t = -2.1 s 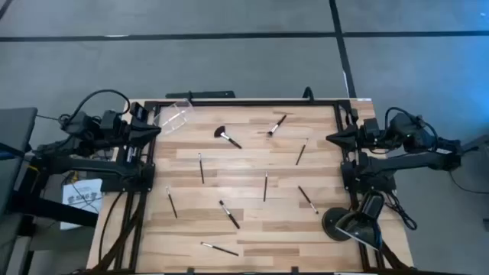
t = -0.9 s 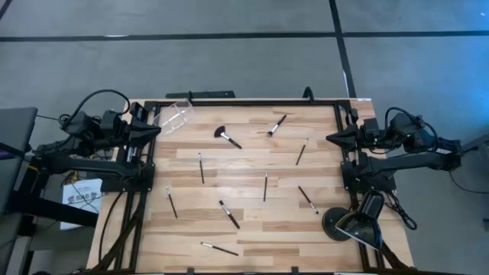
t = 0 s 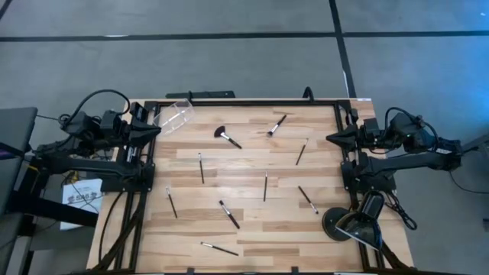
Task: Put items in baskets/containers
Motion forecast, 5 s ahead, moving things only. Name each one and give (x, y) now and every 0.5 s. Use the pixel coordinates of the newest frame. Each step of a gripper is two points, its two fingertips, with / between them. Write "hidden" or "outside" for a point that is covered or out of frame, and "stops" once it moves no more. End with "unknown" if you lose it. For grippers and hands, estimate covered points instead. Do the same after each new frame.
robot's left gripper: (162, 128)/(162, 129) (162, 128)/(162, 129) (162, 128)/(162, 129) (162, 128)/(162, 129) (162, 128)/(162, 129) (161, 126)/(161, 127) (200, 136)/(200, 137) (213, 142)/(213, 143) (216, 151)/(216, 151) (212, 156)/(212, 157) (212, 173)/(211, 174)
robot's right gripper: (325, 138)/(325, 138) (325, 138)/(325, 138) (325, 138)/(325, 138) (325, 138)/(325, 138) (326, 137)/(326, 137) (327, 136)/(327, 136) (296, 123)/(296, 123) (274, 140)/(274, 140) (289, 145)/(290, 144) (304, 150)/(306, 148) (300, 146)/(303, 145)

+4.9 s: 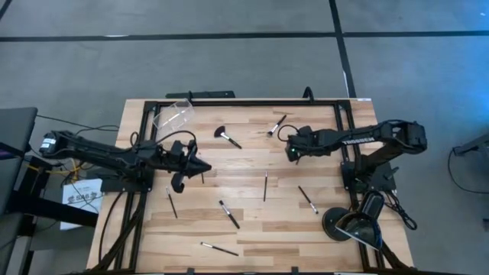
thin black makeup brush: (303, 151) (303, 151) (303, 151) (303, 151) (304, 152) (308, 154) (307, 156) (308, 156) (293, 158) (259, 153) (243, 151)
robot's left gripper: (211, 169)/(211, 169) (215, 180)/(215, 181) (215, 180)/(215, 181) (215, 179)/(215, 180) (215, 179)/(215, 180) (215, 179)/(215, 180) (215, 179)/(215, 180) (215, 179)/(215, 180) (215, 179)/(215, 180) (215, 166)/(215, 168) (222, 143)/(223, 153)
robot's right gripper: (302, 147)/(304, 146) (303, 151)/(306, 151) (302, 148)/(305, 148) (302, 147)/(305, 147) (303, 148)/(306, 148) (303, 151)/(305, 151) (304, 157)/(306, 156) (305, 157)/(306, 157) (285, 154)/(285, 154) (256, 151)/(256, 151) (236, 152)/(236, 152)

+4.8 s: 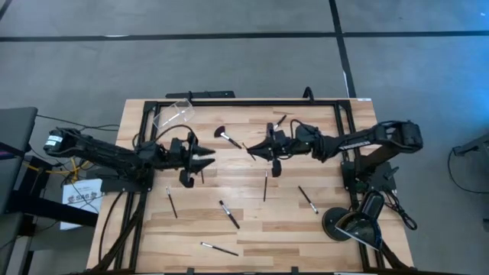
thin black makeup brush: (249, 151) (233, 151) (233, 150) (233, 149) (233, 149) (230, 144) (226, 134) (221, 125) (197, 115) (178, 106) (178, 107)
robot's left gripper: (216, 151)/(215, 159) (226, 136)/(227, 147) (226, 137)/(227, 148) (230, 137)/(231, 148) (232, 135)/(233, 146) (233, 138)/(234, 144) (233, 140)/(234, 140) (224, 117)/(225, 118) (187, 92)/(188, 92) (180, 89)/(181, 90) (183, 94)/(185, 94)
robot's right gripper: (247, 151)/(247, 151) (232, 151)/(231, 151) (232, 149)/(232, 149) (231, 147)/(231, 147) (231, 148)/(231, 148) (231, 148)/(231, 148) (231, 147)/(231, 145) (236, 140)/(237, 138) stops

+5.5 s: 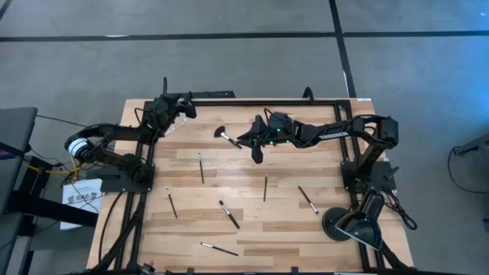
robot's left gripper: (182, 94)/(189, 96) (183, 89)/(191, 92) (188, 93)/(196, 98) (189, 94)/(197, 100) (190, 95)/(197, 100) (190, 95)/(198, 101) (190, 95)/(197, 101) (191, 96)/(198, 103) (194, 105)/(197, 113) (203, 118)/(204, 128) (216, 126)/(215, 136)
robot's right gripper: (237, 143)/(237, 140) (241, 140)/(241, 137) (227, 141)/(228, 138) (226, 139)/(227, 136) (228, 143)/(229, 137) (231, 144)/(233, 139) (233, 148)/(234, 143) (234, 148)/(234, 147) (229, 137)/(230, 136) (231, 135)/(231, 133) (230, 140)/(230, 139)

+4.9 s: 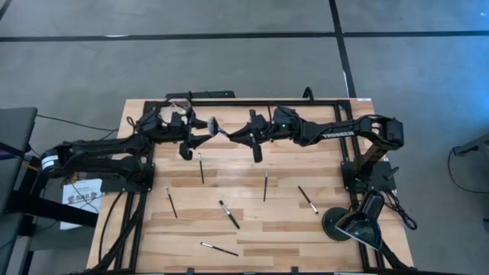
fan makeup brush: (222, 131) (222, 131) (222, 132) (221, 132) (215, 124) (206, 112) (179, 105) (171, 107) stops
robot's left gripper: (214, 125)/(213, 136) (216, 130)/(214, 142) (226, 126)/(226, 137) (226, 128)/(226, 135) (227, 128)/(227, 132) (219, 113)/(220, 116) (183, 98)/(186, 99) (168, 99)/(171, 99) (168, 101)/(171, 102) (168, 104)/(172, 105) (170, 106)/(174, 107)
robot's right gripper: (230, 140)/(230, 138) (230, 139)/(230, 137) (230, 140)/(229, 138) (230, 140)/(230, 138) (230, 141)/(230, 139) (241, 131)/(242, 127) stops

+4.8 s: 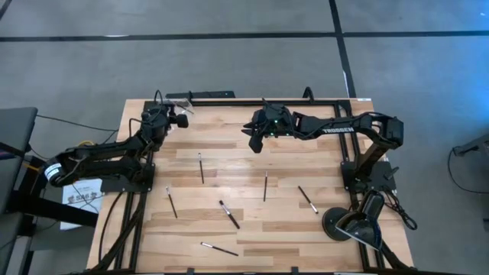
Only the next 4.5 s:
robot's left gripper: (170, 106)/(174, 107) (168, 106)/(175, 107) (166, 104)/(176, 105) (168, 100)/(177, 102) (184, 104)/(190, 109) (190, 108)/(194, 114) (191, 109)/(195, 116) (192, 111)/(196, 119) (194, 115)/(197, 123) (194, 116)/(197, 123)
robot's right gripper: (242, 131)/(243, 127) (242, 132)/(244, 128) (242, 132)/(244, 128) (245, 133)/(246, 129) (261, 129)/(264, 127) (265, 136)/(267, 133) (280, 166)/(283, 163) (297, 186)/(299, 183) (310, 200)/(312, 197) (306, 203)/(308, 199)

